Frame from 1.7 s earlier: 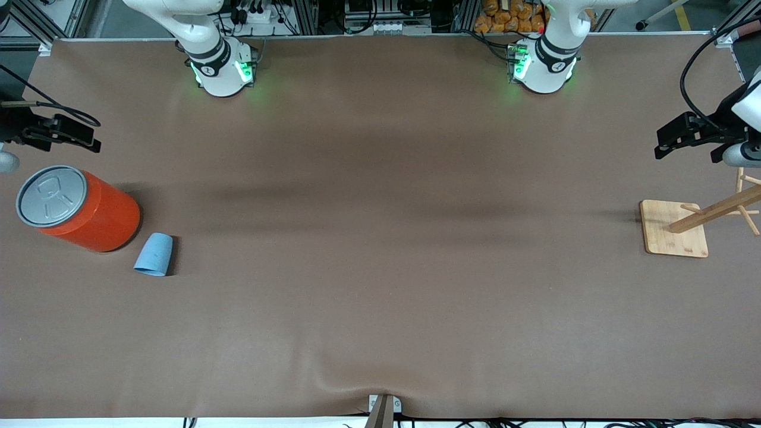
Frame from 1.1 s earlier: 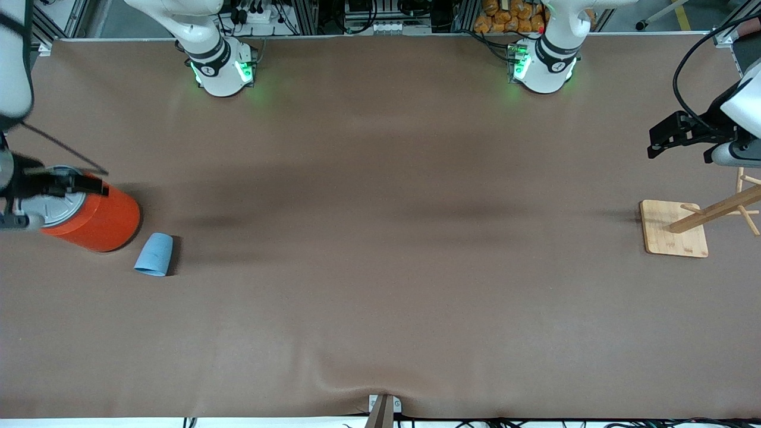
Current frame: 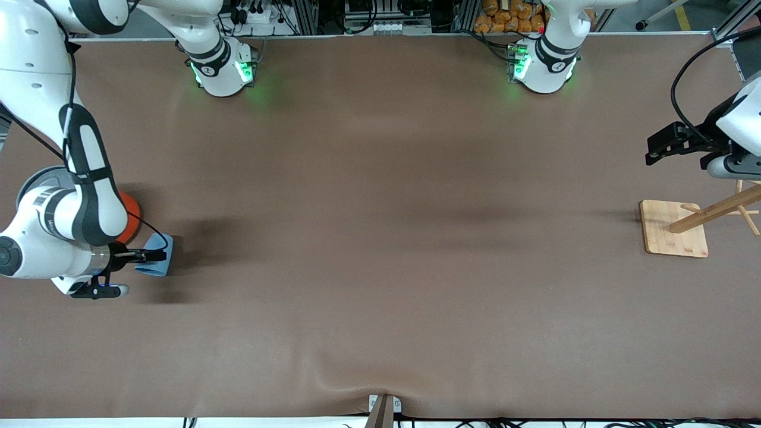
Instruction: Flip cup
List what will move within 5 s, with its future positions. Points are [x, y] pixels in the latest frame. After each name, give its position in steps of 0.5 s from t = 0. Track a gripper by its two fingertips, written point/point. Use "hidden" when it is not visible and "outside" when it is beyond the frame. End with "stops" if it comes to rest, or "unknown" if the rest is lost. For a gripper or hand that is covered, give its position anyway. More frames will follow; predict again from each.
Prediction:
light blue cup: [153, 254] [187, 259] [220, 264] [255, 267] [295, 257] [336, 246] [365, 240] stops
robot's left gripper: [648, 162]/[699, 165] [647, 164]/[697, 167] [646, 164]/[696, 167] [645, 165]/[695, 168] [638, 165]/[687, 169] [609, 172]/[651, 177] [558, 185]/[590, 191] [505, 210]/[528, 213] [443, 232]/[464, 237] [405, 241]/[424, 250] [384, 242]/[400, 251]
robot's right gripper: [133, 257]/[163, 257] [138, 263]/[166, 259] [162, 276]/[184, 261] [254, 276]/[268, 250] [343, 251]/[346, 224] [365, 244]/[364, 215] [366, 249]/[365, 219] [316, 246]/[326, 211] [179, 248]/[211, 215] [70, 203]/[114, 179] [47, 143]/[93, 136]

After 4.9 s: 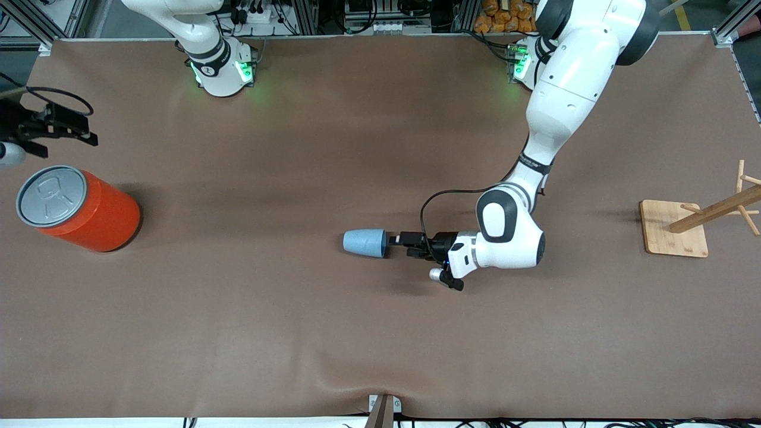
light blue cup: [365, 243] [365, 243] [365, 243] [366, 248] [384, 250] [421, 250] [506, 252] hidden hidden hidden hidden
robot's left gripper: [389, 242]/[405, 252] [374, 239]/[389, 247] [364, 238]/[378, 247] [366, 244]/[367, 246] [362, 241]/[363, 242] [407, 244]/[409, 245] [499, 247]/[501, 248] [543, 238]/[545, 238] [554, 239]/[557, 239] [548, 242]/[568, 245] [546, 235]/[584, 241]
robot's right gripper: [48, 152]/[94, 141] [41, 133]/[86, 133] [22, 123]/[71, 125] [9, 129]/[59, 133] stops

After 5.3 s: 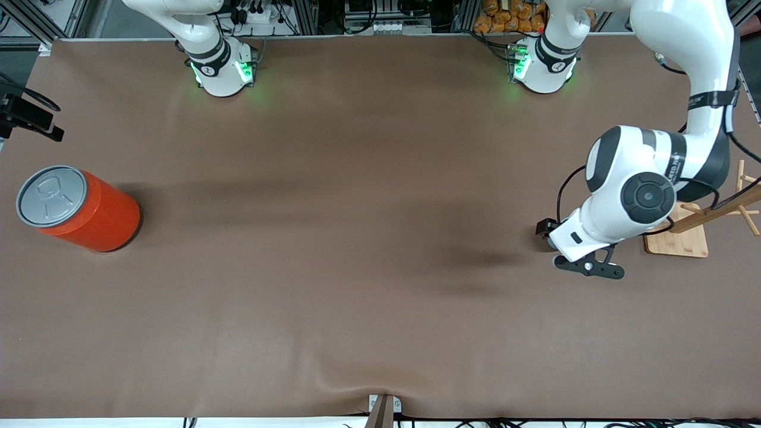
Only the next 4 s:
robot's left gripper: [545, 236]/[585, 243] [558, 245]/[601, 251] [576, 244]/[622, 250] [612, 222]/[661, 225] [638, 179]/[688, 180] [660, 140]/[712, 139] [659, 152]/[710, 151] [669, 153]/[720, 151] [669, 153]/[719, 151]

